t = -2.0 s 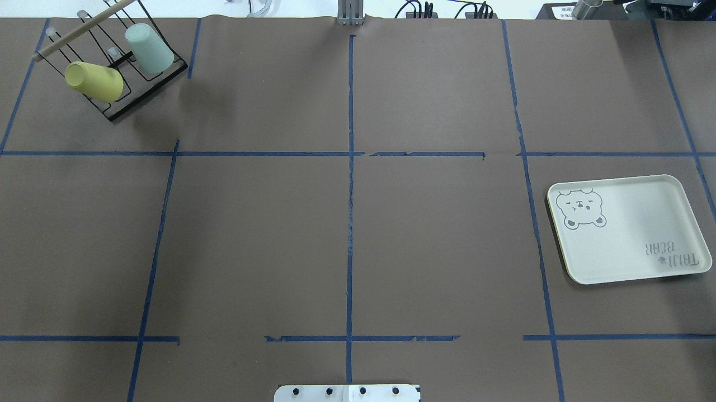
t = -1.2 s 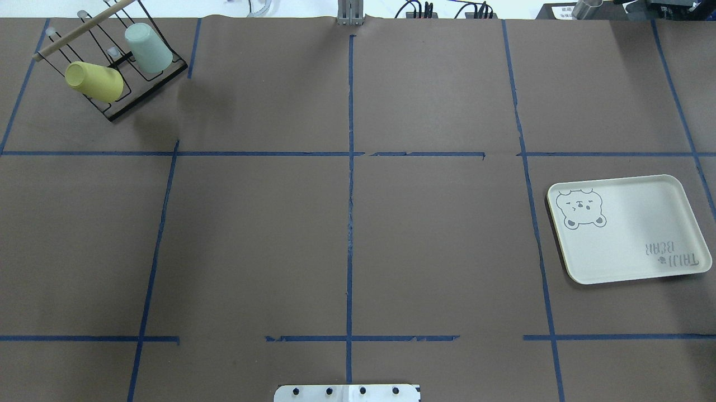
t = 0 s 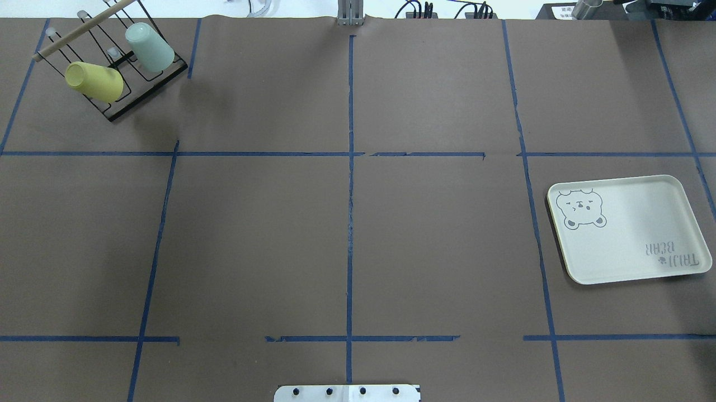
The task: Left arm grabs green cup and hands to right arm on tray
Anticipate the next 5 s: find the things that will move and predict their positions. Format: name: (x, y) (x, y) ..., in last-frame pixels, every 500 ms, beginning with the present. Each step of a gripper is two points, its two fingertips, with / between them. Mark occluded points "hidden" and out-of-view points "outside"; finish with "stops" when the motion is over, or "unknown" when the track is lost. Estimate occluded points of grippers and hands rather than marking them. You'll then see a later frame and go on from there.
pale green cup: (149, 48) (149, 48) (149, 48) (149, 48) (150, 48) (152, 48) (154, 47) (135, 17) (124, 2) (203, 78) (281, 135)
robot's left gripper: outside (11, 74)/(55, 73) (68, 31)/(114, 30) (104, 33)/(147, 32) (112, 33)/(154, 33) (120, 40)/(161, 39) (128, 43)/(163, 42) (107, 4)/(140, 3) outside (175, 85)/(209, 73) (265, 146)/(295, 129)
robot's right gripper: outside outside outside outside outside outside outside outside outside (714, 184)/outside (659, 165)/(689, 160)

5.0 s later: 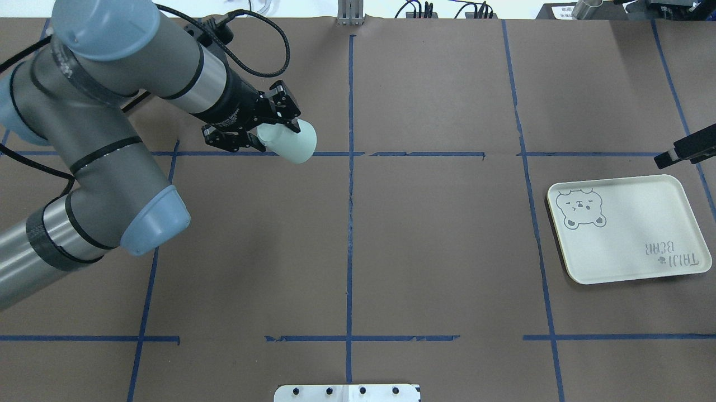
pale green cup: (286, 138) (336, 154) (348, 151) (345, 150) (334, 152) (321, 164) (324, 175) (335, 186) (346, 198) (347, 202) (345, 207)
robot's left gripper: (269, 148)/(299, 131) (316, 165)/(345, 146) (328, 166)/(351, 142) (326, 167)/(345, 141) (316, 171)/(329, 145) (306, 185)/(309, 155) (311, 199)/(310, 165) (328, 219)/(328, 184) (332, 222)/(332, 187) stops
robot's right gripper: (654, 164)/(684, 159) (571, 141)/(605, 142) (507, 133)/(544, 141) (460, 149)/(491, 165) (416, 170)/(441, 192) (405, 170)/(419, 193) (382, 176)/(394, 199) (366, 178)/(378, 201) (361, 181)/(372, 204) (355, 190)/(362, 202) (353, 200)/(354, 201)

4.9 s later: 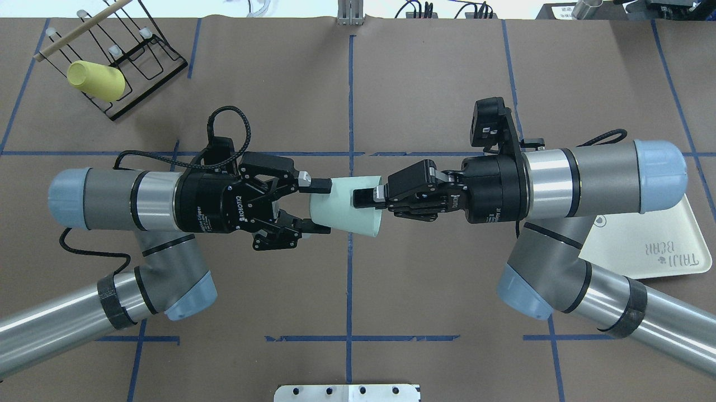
pale green cup: (346, 205) (344, 210) (360, 213) (421, 200) (494, 174) (571, 173) (646, 189) (659, 211) (647, 219) stops
robot's left gripper: (333, 225)/(333, 189) (323, 231)/(322, 180) (309, 205)/(307, 158) (274, 163)/(278, 120) (226, 139)/(244, 106) (183, 129)/(206, 102) (129, 127)/(156, 107) (99, 133)/(128, 118) (92, 137)/(122, 121) (92, 136)/(121, 121) (86, 139)/(116, 124)
robot's right gripper: (354, 199)/(355, 201) (352, 201)/(352, 202) (368, 204)/(368, 205) (425, 192)/(425, 192) (494, 166)/(494, 167) (568, 171)/(569, 172) (632, 189)/(633, 189) (651, 215)/(652, 214) (633, 220)/(635, 220) (626, 224)/(634, 222) (641, 199)/(681, 191)

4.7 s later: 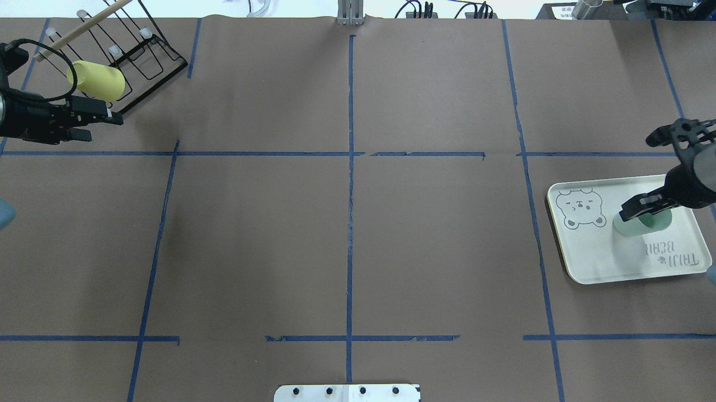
robot's left gripper: (92, 136)/(121, 121) (61, 153)/(93, 142) outside outside outside outside outside outside stops
robot's right gripper: (623, 218)/(647, 212) (673, 189)/(715, 183) outside outside outside outside outside outside outside outside outside

